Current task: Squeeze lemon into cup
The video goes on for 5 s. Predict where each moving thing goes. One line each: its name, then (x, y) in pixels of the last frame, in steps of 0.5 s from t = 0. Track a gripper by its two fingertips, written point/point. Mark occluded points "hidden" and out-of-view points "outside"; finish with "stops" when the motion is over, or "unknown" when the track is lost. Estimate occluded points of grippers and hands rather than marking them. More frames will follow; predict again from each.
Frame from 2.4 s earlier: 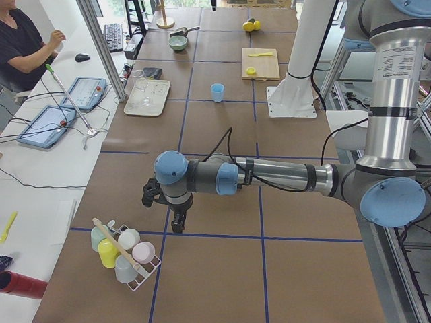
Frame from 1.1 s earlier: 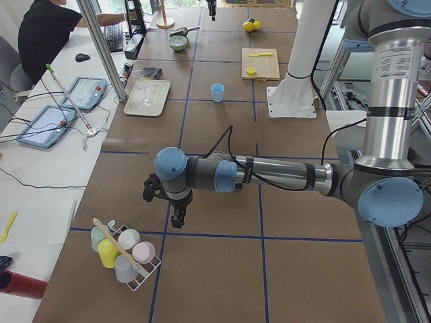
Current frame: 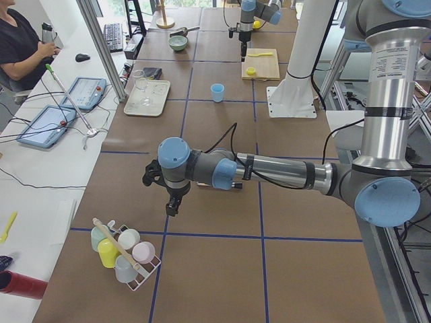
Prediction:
yellow lemon slice: (251, 70) (251, 70) (251, 70) (251, 70) (251, 70) (251, 70) (250, 69) (249, 68) (246, 68) (240, 69) (229, 74)
robot's right gripper: (243, 63)/(242, 57) (251, 70)/(251, 63) (252, 74)/(252, 66) (252, 75)/(252, 68) (250, 75)/(250, 68) (248, 74)/(249, 69) (247, 73)/(248, 68) (246, 71)/(247, 67) (244, 69)/(244, 65) (237, 70)/(238, 66) (225, 77)/(227, 73)

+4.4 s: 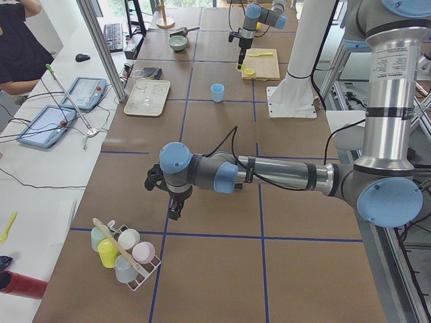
yellow lemon slice: (241, 68) (230, 73) (223, 80) (220, 84) hidden hidden hidden hidden hidden hidden hidden
steel muddler with black tip: (220, 185) (220, 185) (220, 185) (220, 185) (220, 185) (220, 185) (220, 185) (220, 185) (220, 183) (219, 166) (218, 126)
robot's left gripper: (178, 215)/(187, 194) (178, 216)/(188, 195) (178, 216)/(188, 194) (178, 216)/(188, 194) (178, 215)/(187, 194) (181, 200)/(189, 181) (196, 190)/(200, 173) (201, 194)/(204, 178) (202, 189)/(203, 183) (200, 170)/(201, 165) (204, 124)/(206, 120)
robot's right gripper: (238, 70)/(239, 66) (226, 75)/(228, 72) (216, 85)/(219, 81) (215, 88)/(218, 83) (215, 88)/(218, 82) (215, 78)/(218, 71) (216, 61)/(218, 55) (216, 60)/(218, 54) (216, 60)/(218, 54) (216, 59)/(218, 53) (217, 52)/(219, 47)

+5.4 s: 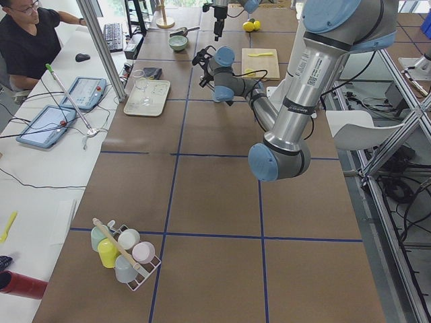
steel muddler with black tip: (218, 93) (215, 75) (214, 75) (213, 77) (213, 79) (213, 80) (213, 79) (214, 77) (212, 50) (207, 76) (201, 105)
robot's left gripper: (202, 83)/(205, 79) (202, 63)/(205, 59) (204, 66)/(206, 62) (203, 65)/(205, 61) (203, 69)/(205, 65) (204, 72)/(206, 69) (205, 73)/(207, 70) (205, 67)/(207, 63) (205, 38)/(207, 34) (195, 57)/(198, 53) (178, 88)/(182, 84)
robot's right gripper: (216, 42)/(219, 38) (215, 38)/(219, 35) (215, 38)/(218, 34) (215, 38)/(218, 34) (214, 39)/(218, 35) (214, 39)/(218, 35) (214, 39)/(218, 36) (214, 39)/(217, 35) (211, 33)/(214, 28) (209, 25)/(210, 21) (208, 26)/(210, 21)

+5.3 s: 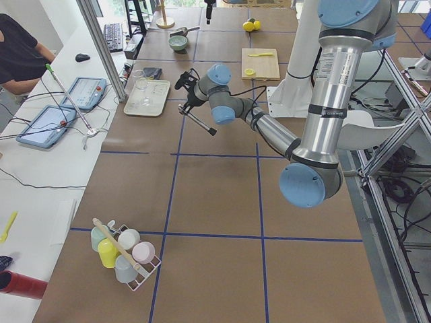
steel muddler with black tip: (197, 121) (210, 151) (219, 173) (220, 177) (220, 181) (219, 182) (219, 183) (218, 184) (218, 184) (218, 184) hidden
robot's left gripper: (181, 112)/(183, 108) (194, 155)/(196, 150) (201, 179)/(202, 174) (202, 185)/(203, 180) (202, 186)/(203, 181) (201, 188)/(202, 183) (201, 188)/(202, 183) (199, 189)/(201, 179) (197, 182)/(200, 170) (186, 192)/(193, 177) (183, 226)/(193, 203)
robot's right gripper: (207, 25)/(208, 20) (207, 25)/(208, 19) (207, 25)/(208, 19) (207, 24)/(208, 19) (207, 24)/(208, 19) (207, 24)/(208, 19) (207, 24)/(208, 19) (207, 24)/(208, 19) (207, 23)/(208, 18) (207, 19)/(208, 14) (209, 11)/(208, 6)

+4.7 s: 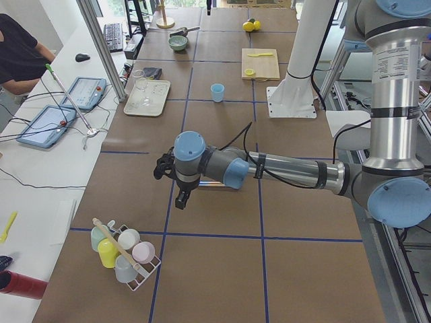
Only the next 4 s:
robot's left gripper: (183, 207)/(191, 189) (187, 235)/(195, 211) (197, 236)/(202, 211) (201, 237)/(207, 212) (203, 242)/(210, 217) (198, 239)/(206, 215) (191, 234)/(200, 210) (189, 231)/(199, 207) (189, 228)/(198, 205)
robot's right gripper: (208, 16)/(208, 10) (209, 9)/(208, 4) (210, 9)/(209, 3) (210, 9)/(208, 3) (210, 9)/(208, 3) (211, 9)/(209, 3) stops

